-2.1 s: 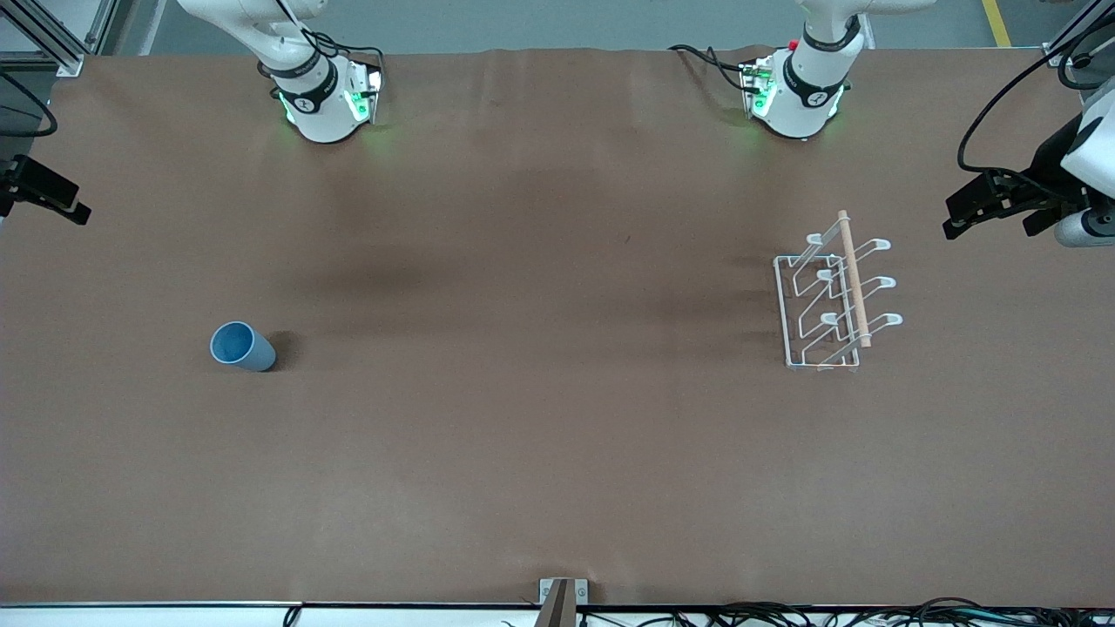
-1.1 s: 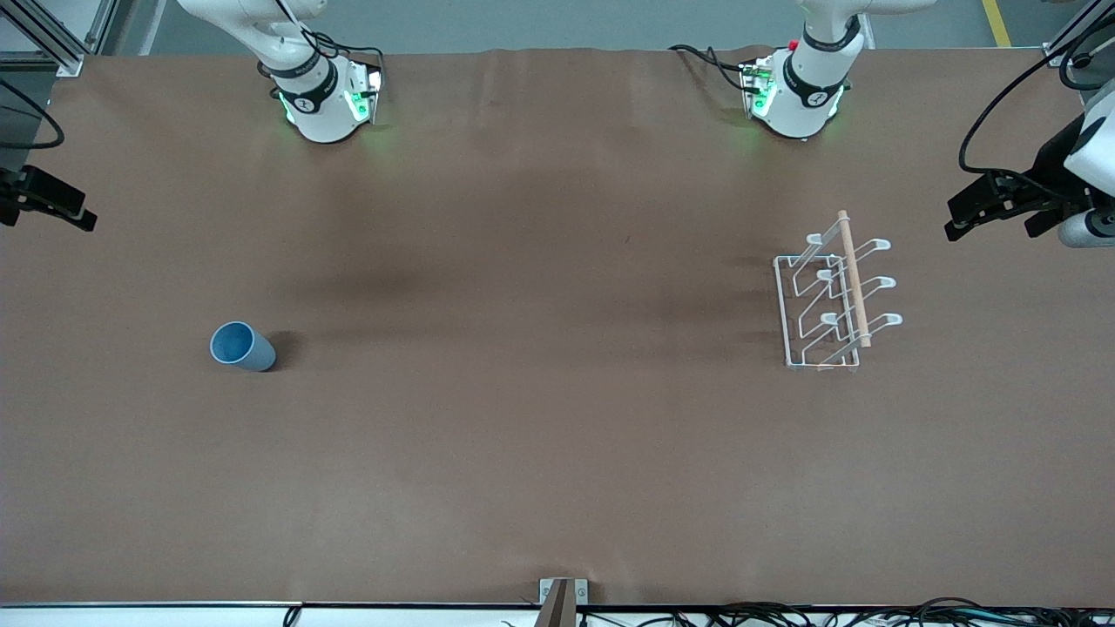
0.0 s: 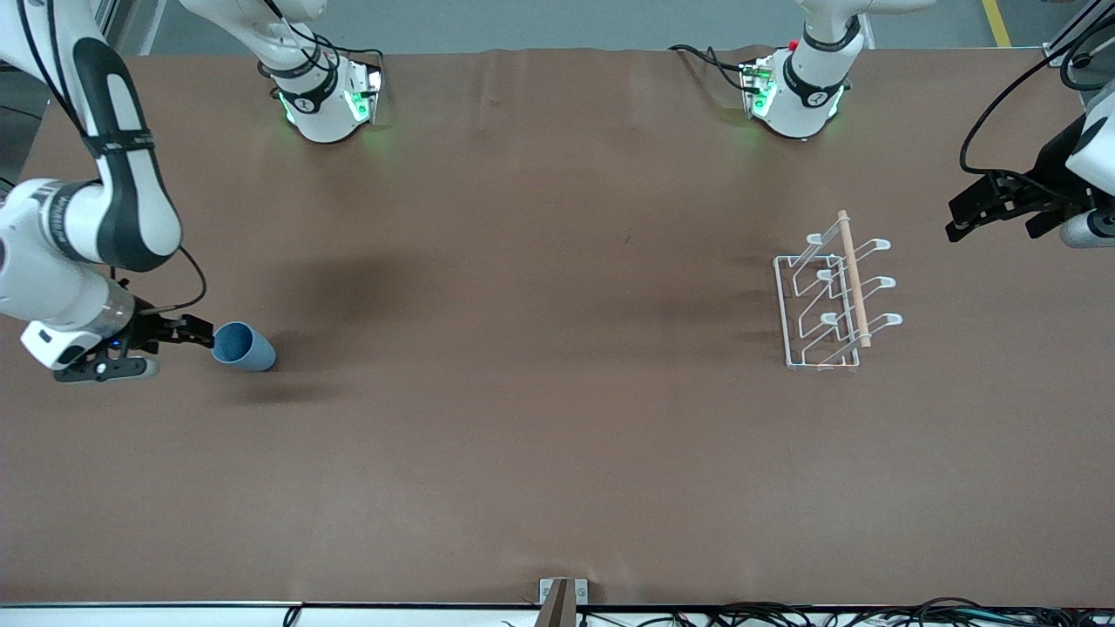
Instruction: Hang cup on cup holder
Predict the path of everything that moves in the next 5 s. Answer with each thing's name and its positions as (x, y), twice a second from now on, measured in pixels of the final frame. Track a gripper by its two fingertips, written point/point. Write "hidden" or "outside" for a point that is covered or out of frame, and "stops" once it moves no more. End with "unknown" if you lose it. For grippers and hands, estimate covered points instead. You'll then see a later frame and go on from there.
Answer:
blue cup: (242, 347) (244, 347) (246, 347) (242, 355) (300, 331) (361, 306) (421, 280) (498, 247) (539, 231) (549, 230) (559, 228)
robot's left gripper: (953, 236)/(1027, 232) (951, 238)/(1025, 234) (949, 241)/(1022, 237) (948, 245)/(1021, 241) (948, 246)/(1021, 242) (948, 246)/(1021, 243) (958, 244)/(1033, 245) (962, 229)/(1038, 259) (861, 194)/(910, 251) (702, 166)/(721, 229) (613, 173)/(625, 233)
robot's right gripper: (154, 347)/(205, 342) (182, 353)/(230, 349) (206, 356)/(228, 354) (216, 357)/(219, 357) (191, 366)/(194, 366) (289, 323)/(290, 323) (401, 285)/(402, 284) (496, 240)/(496, 240) (540, 229)/(541, 228) stops

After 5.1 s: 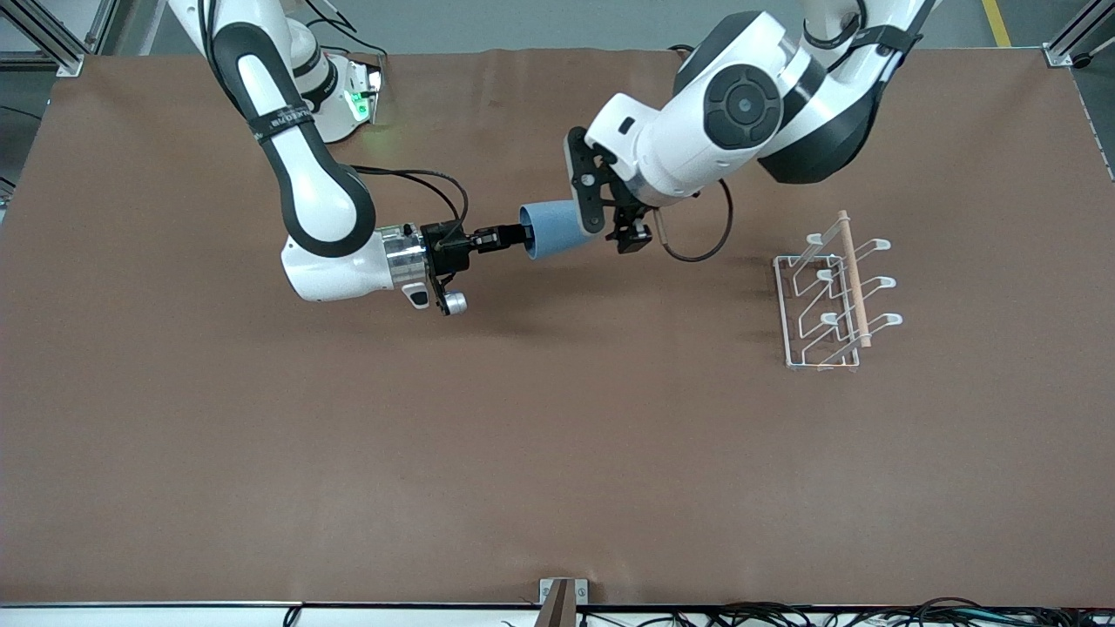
blue cup: (561, 228) (561, 228) (561, 228) (562, 229) (600, 237) (679, 255) (766, 273) (836, 293) (842, 312) (834, 318) (821, 323)
robot's left gripper: (601, 176)/(612, 234) (563, 200)/(575, 256) (555, 204)/(565, 249) (555, 205)/(565, 250) (587, 216)/(599, 259) (674, 228)/(688, 271) (779, 247)/(792, 291) (841, 275)/(845, 320) (853, 299)/(849, 342) (850, 298)/(845, 339) (853, 293)/(855, 335)
robot's right gripper: (547, 228)/(547, 228) (547, 228)/(547, 228) (547, 228)/(547, 227) (545, 229)/(549, 228) (496, 261)/(507, 259) (374, 305)/(389, 305) (232, 316)/(265, 318) (158, 311)/(210, 316) (41, 285)/(111, 293) outside/(64, 250) outside/(62, 249)

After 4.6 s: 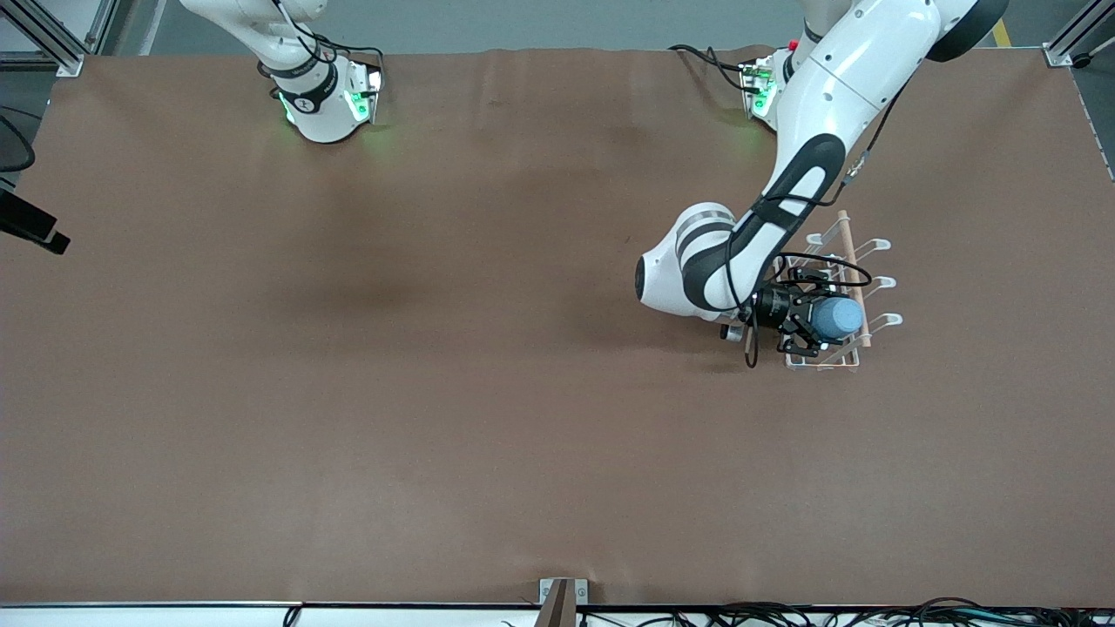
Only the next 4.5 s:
blue cup: (831, 319) (818, 324) (810, 327) stops
robot's left gripper: (848, 300)/(843, 340) (852, 289)/(856, 336) (855, 281)/(871, 330) (838, 296)/(896, 316) (861, 300)/(933, 304) (931, 250)/(1003, 246) (952, 227)/(1027, 222) (976, 225)/(1055, 219) (966, 233)/(1042, 227) (962, 231)/(1038, 226)
robot's right gripper: outside/(63, 247) outside/(63, 249) (4, 234)/(75, 247) (11, 236)/(81, 247) stops

